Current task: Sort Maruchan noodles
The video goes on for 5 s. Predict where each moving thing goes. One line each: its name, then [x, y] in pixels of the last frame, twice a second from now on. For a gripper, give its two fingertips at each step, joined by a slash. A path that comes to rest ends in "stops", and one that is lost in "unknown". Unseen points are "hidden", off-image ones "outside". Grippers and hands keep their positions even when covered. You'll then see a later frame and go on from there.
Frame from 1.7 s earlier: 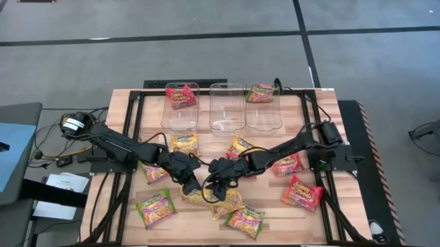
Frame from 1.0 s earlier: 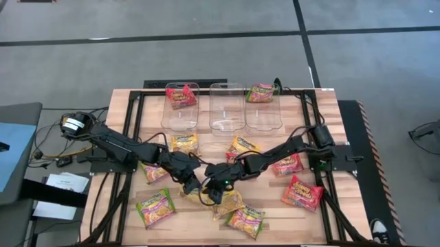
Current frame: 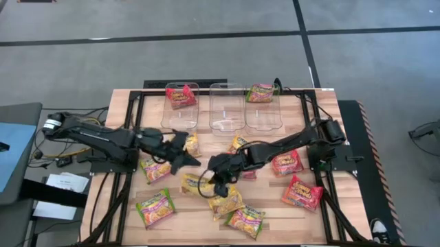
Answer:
yellow noodle packet: [199, 186] [203, 159] [209, 134] [218, 111] [228, 89] [227, 91] stops
robot's left gripper: [201, 164]/[201, 164] [194, 154]/[194, 154] [193, 150]/[193, 150] [195, 142]/[195, 142] [195, 128]/[195, 128] [192, 110]/[192, 110] [190, 104]/[190, 104] [188, 101]/[191, 104] [186, 100]/[189, 104] [176, 97]/[177, 101] [176, 102]/[177, 106]
robot's right gripper: [209, 183]/[209, 183] [211, 158]/[211, 158] [218, 125]/[218, 125] [230, 100]/[230, 100] [236, 88]/[236, 88] [230, 91]/[230, 91] [232, 93]/[233, 91] [235, 92]/[237, 87] [238, 89]/[241, 82] [246, 102]/[250, 92] [252, 132]/[255, 122]

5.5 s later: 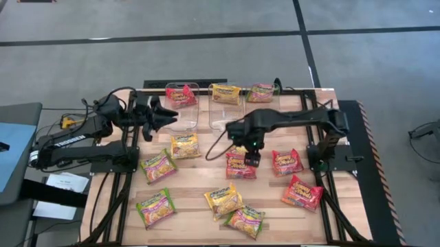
red noodle packet: [241, 166] [241, 166] [241, 167] [241, 168] [243, 170] [237, 166] [233, 154] [231, 143] stops
robot's left gripper: [178, 114]/[177, 119] [179, 118]/[178, 123] [179, 117]/[178, 121] [179, 115]/[178, 120] [178, 109]/[179, 114] [177, 102]/[179, 108] [184, 109]/[186, 112] [198, 118]/[199, 120] [204, 121]/[207, 124] [215, 134]/[218, 137] [218, 137]/[220, 140]
robot's right gripper: [253, 160]/[256, 148] [269, 160]/[271, 148] [251, 158]/[253, 147] [247, 165]/[248, 155] [248, 168]/[249, 165] [246, 166]/[246, 166] [235, 147]/[235, 146] [238, 135]/[238, 135] [237, 132]/[237, 132] [238, 134]/[238, 134] [239, 137]/[239, 137]

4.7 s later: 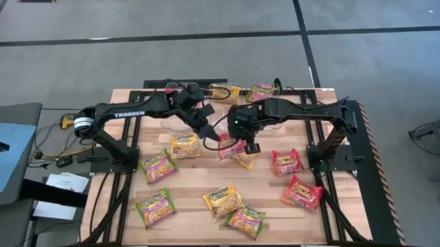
red noodle packet: [232, 145] [229, 143] [225, 141] [225, 140] [221, 137] [203, 119] [183, 91] [180, 92] [181, 98] [182, 103] [183, 104]
robot's left gripper: [217, 137]/[219, 140] [219, 136]/[221, 139] [219, 135]/[222, 138] [221, 135]/[221, 136] [217, 135]/[217, 135] [196, 114]/[197, 114] [176, 89]/[176, 89] [175, 94]/[175, 95] [176, 100]/[176, 100] stops
robot's right gripper: [238, 136]/[238, 136] [236, 136]/[236, 135] [234, 135]/[234, 135] [234, 135]/[234, 135] [237, 134]/[237, 126] [240, 121]/[241, 111] [239, 114]/[240, 104] [240, 107]/[243, 98] [240, 105]/[244, 96] [237, 102]/[241, 94] [237, 103]/[241, 94]

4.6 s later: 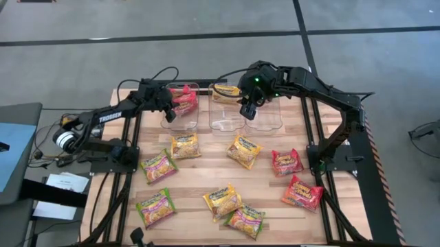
robot's left gripper: [179, 103]/[179, 104] [176, 101]/[177, 102] [176, 96]/[179, 100] [173, 85]/[177, 89] [183, 74]/[185, 79] [184, 86]/[182, 91] [171, 102]/[169, 108] [168, 112]/[165, 118] [168, 115]/[165, 120] [166, 118]/[164, 124] [166, 119]/[165, 125]
robot's right gripper: [237, 102]/[241, 94] [237, 103]/[241, 94] [237, 103]/[241, 94] [237, 102]/[241, 94] [247, 116]/[251, 108] [243, 150]/[245, 142] [245, 174]/[245, 167] [238, 182]/[237, 173] [229, 186]/[230, 177] [224, 191]/[224, 181] [222, 192]/[221, 182]

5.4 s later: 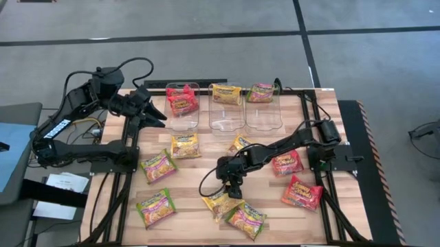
yellow noodle packet: [223, 203] [225, 205] [219, 195] [207, 175] [214, 146] [220, 117] [226, 94] [226, 95] [227, 96] stops
robot's left gripper: [167, 119]/[165, 124] [167, 118]/[165, 124] [167, 117]/[165, 123] [167, 117]/[165, 123] [166, 117]/[165, 123] [170, 101]/[170, 109] [168, 85]/[170, 94] [167, 87]/[170, 96] [167, 86]/[169, 94] stops
robot's right gripper: [224, 194]/[223, 184] [226, 196]/[226, 188] [220, 187]/[220, 186] [211, 167]/[211, 166] [211, 133]/[211, 133] [223, 93]/[223, 93] [233, 94]/[233, 94] [228, 97]/[228, 97] [228, 91]/[228, 91] stops

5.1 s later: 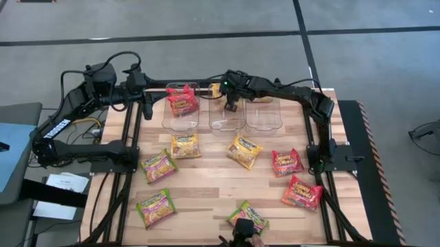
robot's left gripper: [166, 84]/[169, 92] [166, 84]/[169, 93] [166, 84]/[169, 92] [166, 84]/[169, 93] [166, 84]/[169, 93] [167, 84]/[170, 93] [169, 91]/[172, 97] [170, 111]/[171, 116] [170, 118]/[171, 122] [170, 121]/[171, 126] [169, 122]/[170, 127]
robot's right gripper: [230, 93]/[231, 89] [228, 93]/[230, 87] [227, 91]/[230, 85] [229, 81]/[232, 74] [255, 86]/[259, 80] [276, 108]/[281, 103] [286, 140]/[290, 135] [287, 165]/[290, 160] [278, 190]/[281, 183] [264, 213]/[269, 205] [256, 219]/[261, 211]

